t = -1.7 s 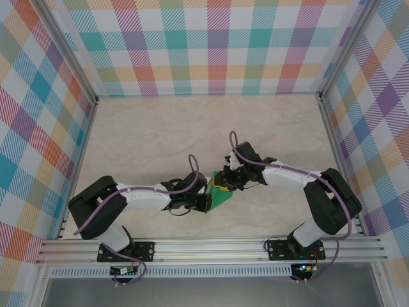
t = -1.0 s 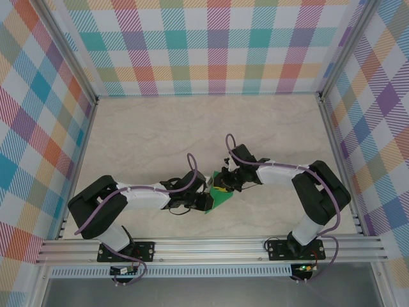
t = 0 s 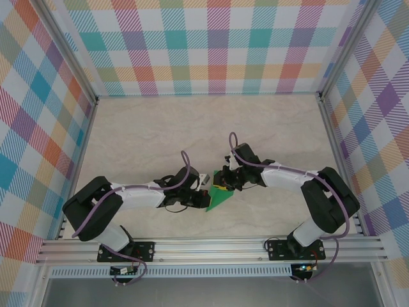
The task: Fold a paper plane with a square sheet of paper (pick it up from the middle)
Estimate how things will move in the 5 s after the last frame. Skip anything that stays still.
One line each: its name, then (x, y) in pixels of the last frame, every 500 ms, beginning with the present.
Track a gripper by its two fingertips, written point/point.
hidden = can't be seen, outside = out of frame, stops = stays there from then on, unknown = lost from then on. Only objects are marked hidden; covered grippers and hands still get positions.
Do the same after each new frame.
robot's left gripper: (210, 202)/(210, 202) (210, 205)/(210, 205) (209, 205)/(211, 205) (210, 204)/(210, 204) (209, 204)/(209, 204) (207, 204)/(208, 204) (206, 203)/(206, 203) (207, 205)/(207, 205) (207, 207)/(207, 207) (206, 207)/(206, 207) (204, 212)/(205, 212)

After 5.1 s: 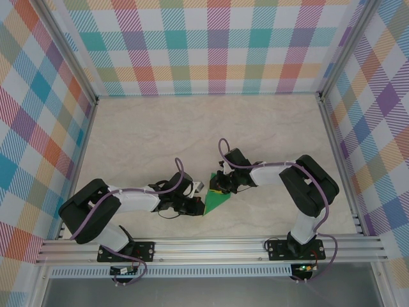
robot's left gripper: (204, 212)/(204, 212) (201, 212)/(202, 212) (202, 203)/(204, 203) (209, 204)/(211, 204) (204, 209)/(206, 209) (206, 203)/(208, 202) (208, 209)/(210, 208) (204, 213)/(207, 212) (198, 218)/(201, 217) (207, 200)/(209, 200) (209, 201)/(210, 201)

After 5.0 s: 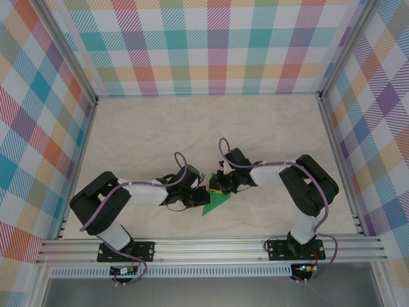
robot's right gripper: (210, 189)/(212, 190) (213, 187)/(216, 189) (212, 191)/(213, 191) (216, 188)/(217, 189) (219, 183)/(220, 184) (224, 177)/(226, 178) (230, 169)/(232, 170) (220, 186)/(220, 186) (213, 196)/(213, 196) (215, 195)/(215, 195) (219, 189)/(219, 189)

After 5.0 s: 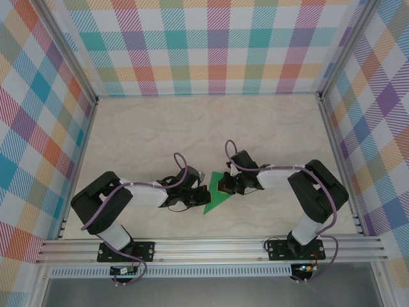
robot's left gripper: (209, 201)/(209, 201) (209, 201)/(209, 201) (209, 200)/(209, 200) (208, 200)/(208, 200) (213, 190)/(214, 190) (215, 197)/(216, 197) (212, 200)/(213, 200) (202, 208)/(203, 208) (212, 193)/(213, 192) (214, 197)/(215, 196) (203, 208)/(205, 207)
robot's right gripper: (219, 189)/(219, 189) (228, 179)/(228, 179) (222, 176)/(222, 177) (218, 185)/(218, 185) stops

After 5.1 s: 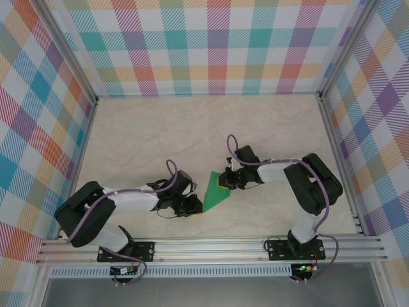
robot's left gripper: (199, 212)/(202, 211) (199, 203)/(202, 202) (202, 195)/(205, 194) (201, 191)/(204, 191) (196, 188)/(204, 187) (197, 187)/(206, 186) (199, 188)/(208, 186) (199, 192)/(207, 191) stops
robot's right gripper: (218, 186)/(218, 186) (218, 185)/(218, 185) (224, 178)/(229, 180) (232, 189)/(241, 193) (232, 190)/(241, 195) (226, 192)/(234, 197) (223, 191)/(230, 196) (223, 191)/(230, 196) (224, 191)/(230, 196) (219, 188)/(225, 192) (216, 188)/(222, 192)

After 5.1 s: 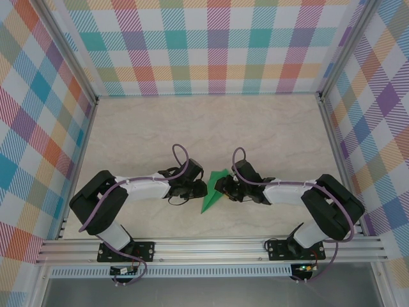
green folded paper: (216, 188) (220, 178) (227, 172) (236, 182) (214, 187) (210, 187) stops
robot's left gripper: (199, 193)/(205, 192) (199, 192)/(205, 191) (179, 182)/(188, 180) (157, 188)/(169, 182) (153, 193)/(165, 187) (169, 195)/(181, 189) (183, 194)/(194, 188) (188, 195)/(199, 189) (190, 193)/(200, 188) stops
robot's right gripper: (215, 188)/(221, 192) (214, 189)/(215, 189) (231, 166)/(232, 167) (233, 181)/(235, 180) (202, 191)/(211, 189) (208, 182)/(217, 183) (209, 189)/(211, 190) (214, 193)/(216, 193) (214, 185)/(218, 186) (212, 192)/(214, 193) (215, 196)/(217, 197)

